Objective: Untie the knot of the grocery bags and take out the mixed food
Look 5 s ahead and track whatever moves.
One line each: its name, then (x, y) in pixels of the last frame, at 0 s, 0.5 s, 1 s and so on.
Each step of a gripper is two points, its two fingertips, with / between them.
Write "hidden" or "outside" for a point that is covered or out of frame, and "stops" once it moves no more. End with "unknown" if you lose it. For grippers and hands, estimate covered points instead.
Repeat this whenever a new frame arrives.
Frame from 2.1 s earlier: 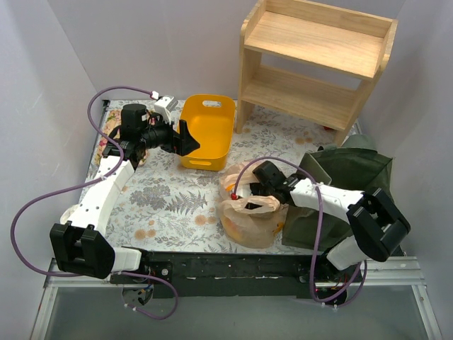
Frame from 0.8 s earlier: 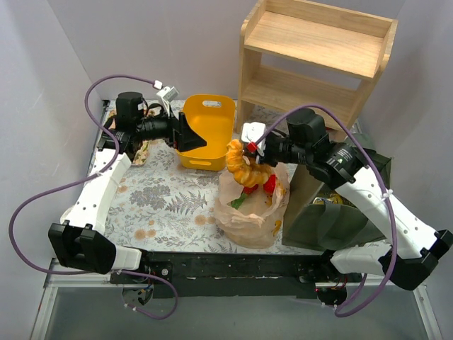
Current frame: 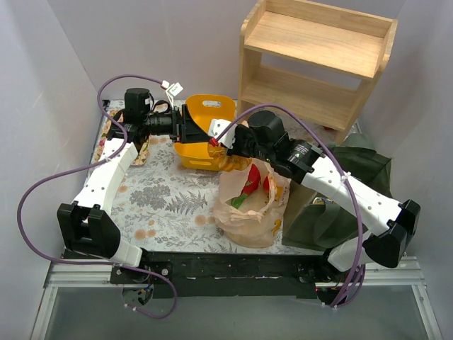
ring-shaped bread: (229, 153) (223, 153) (186, 140) (138, 123) (130, 130) (133, 143) (131, 146) stops
robot's left gripper: (203, 137)/(211, 138) (208, 139)/(209, 140) (181, 105)/(182, 106) (117, 106)/(118, 106) (129, 130)/(130, 130) (120, 139)/(121, 139) (107, 147)/(121, 143) (123, 108)/(145, 110) (164, 126)/(183, 129) (170, 130)/(189, 135) (171, 131)/(189, 135)
robot's right gripper: (228, 138)/(228, 137) (220, 138)/(221, 136) (237, 141)/(248, 113) (260, 145)/(272, 119) (263, 141)/(276, 117) (258, 139)/(270, 116) (258, 139)/(270, 115) (270, 169)/(272, 156) (258, 222)/(257, 219) (270, 226)/(269, 223) (264, 193)/(264, 191)

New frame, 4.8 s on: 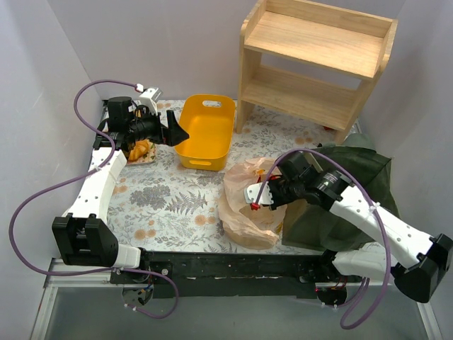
red apple: hidden hidden hidden hidden (248, 178) (228, 156) (207, 131) (207, 127) (208, 134) (211, 131) (212, 128)
red dragon fruit with green leaves: (255, 184) hidden hidden (247, 190) (249, 189) (251, 187) (251, 187) (251, 187) hidden (251, 187) (251, 187)
robot's left gripper: (170, 131)/(189, 135) (171, 134)/(189, 138) (171, 136)/(189, 140) (172, 137)/(190, 141) (175, 138)/(192, 142) (170, 137)/(188, 140) (148, 138)/(172, 138) (149, 150)/(172, 153) (151, 156)/(174, 159) (158, 150)/(179, 151) (165, 126)/(175, 125)
robot's right gripper: (267, 195)/(267, 193) (264, 187)/(263, 184) (274, 200)/(270, 179) (263, 185)/(262, 174) (252, 197)/(251, 183) (224, 147)/(227, 131) (196, 126)/(203, 117) (203, 120)/(210, 114) (201, 133)/(210, 124) (195, 115)/(207, 102) (225, 137)/(237, 109)

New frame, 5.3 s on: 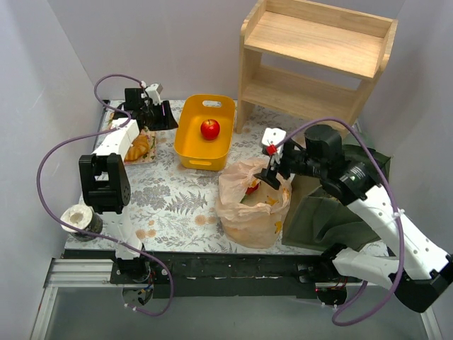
red apple: (210, 129) (211, 130) (196, 137) (188, 133) stops
red dragon fruit with green leaves: (251, 187) (251, 187) (251, 187) (251, 187) (251, 187) (251, 187) (251, 188) (251, 191) hidden hidden (242, 219)
yellow plastic bin: (205, 132) (203, 135) (187, 142) (181, 139) stops
robot's left gripper: (168, 126)/(177, 126) (175, 131)/(176, 131) (160, 140)/(161, 140) (153, 140)/(155, 140) (143, 134)/(160, 130) (144, 133)/(162, 129) (144, 140)/(162, 136) (144, 144)/(162, 141) (161, 143)/(178, 140) (188, 148)/(200, 150) (187, 147)/(200, 148)
robot's right gripper: (254, 174)/(263, 148) (269, 177)/(275, 158) (275, 190)/(276, 181) (260, 190)/(259, 183) (258, 214)/(256, 208) (257, 203)/(255, 199) (246, 204)/(239, 197) (242, 210)/(232, 203) (236, 189)/(236, 189) (238, 188)/(238, 188) (248, 172)/(248, 172)

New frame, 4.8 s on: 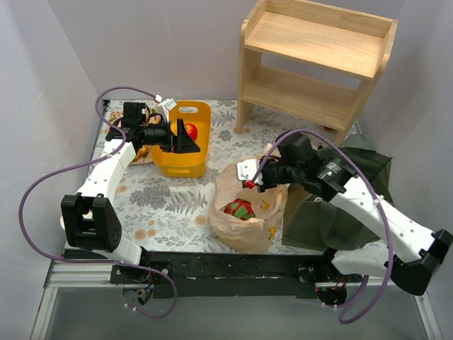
peach plastic grocery bag: (249, 204) (250, 215) (250, 217) (250, 220) (248, 218) (249, 215) (250, 213) (251, 193) (252, 175) stops
red dragon fruit with green leaves: (239, 211) (250, 225) hidden hidden (256, 216) (261, 218) (263, 203) (248, 162) (235, 140) (232, 140) (223, 129)
robot's left gripper: (187, 148)/(200, 149) (187, 145)/(200, 147) (185, 150)/(199, 151) (181, 153)/(197, 154) (181, 153)/(196, 155) (180, 152)/(196, 154) (183, 140)/(198, 144) (191, 119)/(202, 126) (199, 112)/(207, 122) (212, 115)/(216, 119) (213, 117)/(214, 117)
robot's right gripper: (244, 177)/(244, 177) (251, 197)/(251, 197) (255, 227)/(255, 226) (265, 245)/(255, 234) (247, 244)/(238, 236) (242, 223)/(242, 223) (250, 203)/(250, 203) (236, 129)/(236, 129) (223, 120)/(223, 120) (219, 120)/(219, 120) (217, 125)/(230, 104)

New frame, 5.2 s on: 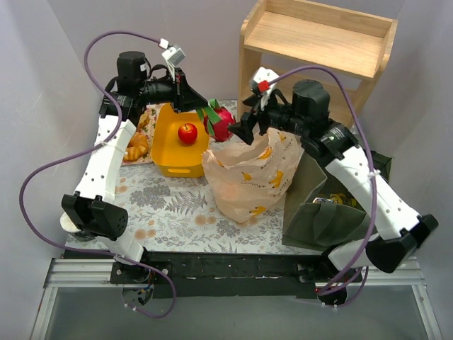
peach plastic grocery bag: (252, 174) (251, 178) (251, 178) (251, 178) (252, 178) (252, 178) (253, 181) (253, 184) (257, 165) (253, 169) (251, 167)
red apple: (188, 133) (188, 133) (188, 133) (190, 132) (193, 131) (196, 129) (197, 129) (197, 129) hidden hidden hidden
red dragon fruit with green leaves: (217, 121) (185, 90) (171, 108) (171, 115) (174, 118) (177, 121) stops
robot's left gripper: (207, 102)/(208, 103) (176, 73)/(177, 73) (164, 93)/(165, 93) (158, 108)/(159, 108) (159, 111)/(166, 111) (163, 92)/(181, 93) (229, 129)/(243, 139) (232, 171)/(239, 177) (251, 149)/(252, 150) (246, 163)/(246, 164) (245, 156)/(245, 157)
robot's right gripper: (228, 126)/(243, 102) (242, 145)/(256, 122) (246, 148)/(260, 125) (251, 148)/(265, 124) (253, 148)/(266, 125) (252, 157)/(262, 134) (262, 191)/(266, 169) (265, 206)/(268, 185) (267, 214)/(267, 196) (258, 201)/(260, 186) (246, 177)/(246, 171)

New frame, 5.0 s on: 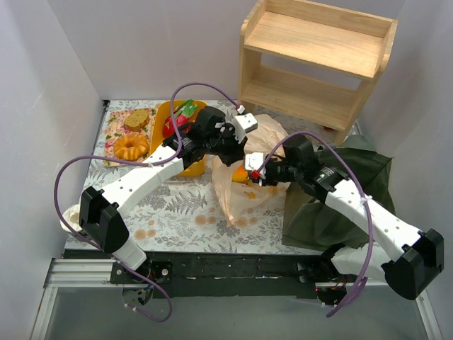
peach plastic grocery bag: (251, 167) (252, 164) (249, 159) (247, 165) (247, 167) (247, 160) (243, 153) (244, 150) (245, 151) (246, 151) (228, 159)
orange-yellow mango: (244, 175) (247, 171) hidden (249, 167) (250, 168) (247, 164) hidden (252, 163) (267, 162) (282, 161) (287, 186)
robot's left gripper: (245, 156)/(245, 157) (245, 157)/(246, 158) (245, 157)/(245, 158) (239, 156)/(240, 158) (233, 137)/(248, 158) (218, 114)/(238, 135) (199, 129)/(217, 138) (203, 135)/(220, 144) (205, 143)/(221, 152) (209, 138)/(224, 150) (211, 129)/(226, 141)
robot's right gripper: (246, 177)/(246, 171) (251, 186)/(250, 182) (244, 189)/(237, 171) (242, 188)/(239, 179) (239, 200)/(238, 188) (238, 179)/(237, 169) (232, 176)/(230, 161) (236, 169)/(235, 159) (248, 170)/(248, 157) (261, 169)/(264, 155) (271, 196)/(272, 183)

